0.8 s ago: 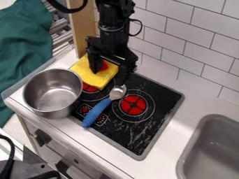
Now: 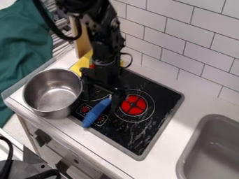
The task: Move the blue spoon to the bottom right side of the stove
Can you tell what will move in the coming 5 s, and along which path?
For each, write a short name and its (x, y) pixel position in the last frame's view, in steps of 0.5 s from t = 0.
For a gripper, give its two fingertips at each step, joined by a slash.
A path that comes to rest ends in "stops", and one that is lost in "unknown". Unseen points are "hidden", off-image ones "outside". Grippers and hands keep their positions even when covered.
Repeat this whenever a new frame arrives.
blue-handled spoon: (103, 106) (104, 104) (104, 103) (104, 101) (116, 119) (128, 139) (132, 146) (136, 146) (134, 150) stops
steel pot: (53, 93) (52, 92) (50, 92) stops
black robot gripper: (88, 101)/(112, 113) (91, 101)/(111, 111) (93, 102)/(109, 109) (96, 102)/(107, 107) (107, 120)/(118, 125) (118, 139)/(130, 145) (123, 146)/(136, 154) (127, 148)/(139, 155) (127, 144)/(153, 158) (120, 131)/(148, 147) (116, 123)/(146, 140)

